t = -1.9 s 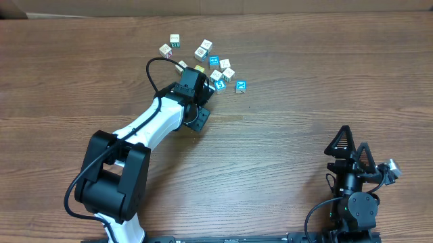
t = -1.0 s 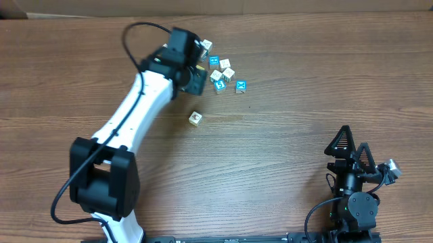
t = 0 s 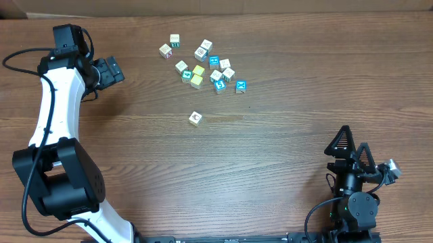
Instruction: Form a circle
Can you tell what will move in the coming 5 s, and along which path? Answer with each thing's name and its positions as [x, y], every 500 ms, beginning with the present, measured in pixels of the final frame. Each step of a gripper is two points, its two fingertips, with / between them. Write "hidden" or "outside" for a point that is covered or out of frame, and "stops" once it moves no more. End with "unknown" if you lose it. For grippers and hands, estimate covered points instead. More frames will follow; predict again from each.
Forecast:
robot's left gripper: [89, 90]/[118, 75] [89, 90]/[118, 75] [89, 90]/[118, 75] [89, 90]/[118, 75] [89, 90]/[118, 75] [89, 90]/[118, 75] [89, 90]/[118, 75] [87, 70]/[115, 54] [129, 58]/[149, 46] [166, 54]/[180, 47] [172, 63]/[186, 56]

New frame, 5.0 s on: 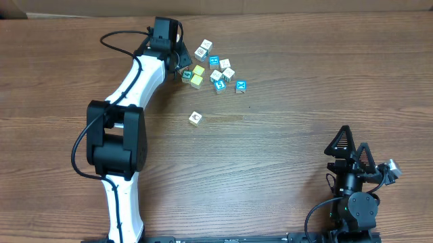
white block with red side: [181, 67] hidden hidden hidden hidden [168, 93] stops
robot's left gripper: [172, 63]/[186, 56] [176, 68]/[185, 64] [177, 68]/[184, 64] [169, 68]/[175, 65] [165, 82]/[171, 80] [161, 92]/[174, 89] stops

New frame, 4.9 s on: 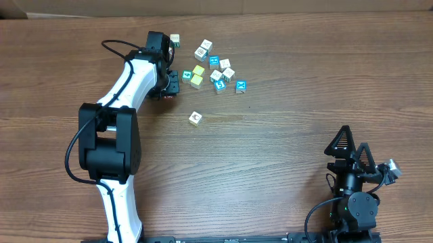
white block with red side: [168, 95] [168, 95] [168, 94] [169, 94] hidden hidden hidden [216, 118] [214, 117] [214, 117] hidden
robot's left gripper: [163, 92]/[172, 91] [163, 92]/[174, 91] [165, 89]/[174, 89] [165, 91]/[173, 91] [165, 87]/[172, 87] [196, 83]/[202, 83] [218, 110]/[224, 112] [212, 114]/[219, 116] [210, 112]/[216, 114] [209, 112]/[216, 114] [207, 115]/[215, 117]

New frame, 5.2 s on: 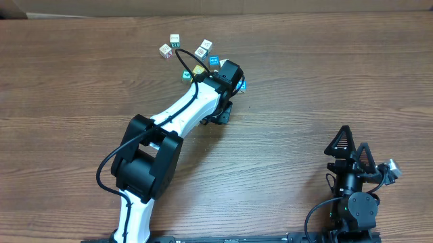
robot's left gripper: [206, 115]/[216, 118] [207, 112]/[217, 115] [207, 111]/[215, 114] [206, 112]/[214, 115] [206, 112]/[214, 115] [206, 112]/[214, 115] [204, 111]/[215, 115] [205, 95]/[220, 101] [157, 67]/[180, 64] [121, 72]/[151, 62] [121, 72]/[151, 62]

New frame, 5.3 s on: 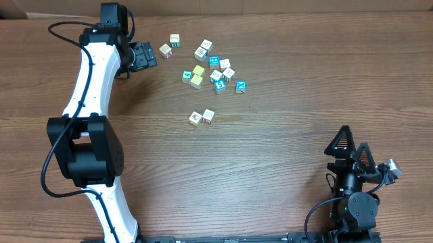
robot's right gripper: [346, 128]/[364, 143] [346, 128]/[364, 143] [346, 128]/[363, 142] [327, 128]/[350, 136] [326, 80]/[359, 89] [287, 32]/[322, 43] [267, 47]/[284, 52] [240, 73]/[260, 73] [237, 80]/[256, 80] [237, 87]/[251, 87] [236, 88]/[252, 87]

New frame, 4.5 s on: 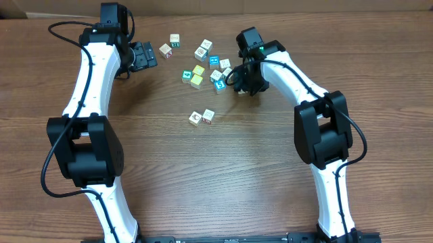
blue X block: [242, 88] [242, 88] [242, 88] [242, 88] [242, 88] [243, 89] [244, 88] [238, 99] [228, 120] hidden hidden
robot's right gripper: [237, 87]/[251, 87] [236, 88]/[252, 87] [238, 81]/[251, 80] [238, 82]/[250, 80] [236, 84]/[248, 81] [240, 86]/[248, 84] [241, 88]/[247, 87] [248, 83]/[256, 82] [226, 116]/[233, 115] [208, 134]/[214, 134] [212, 132]/[218, 132]

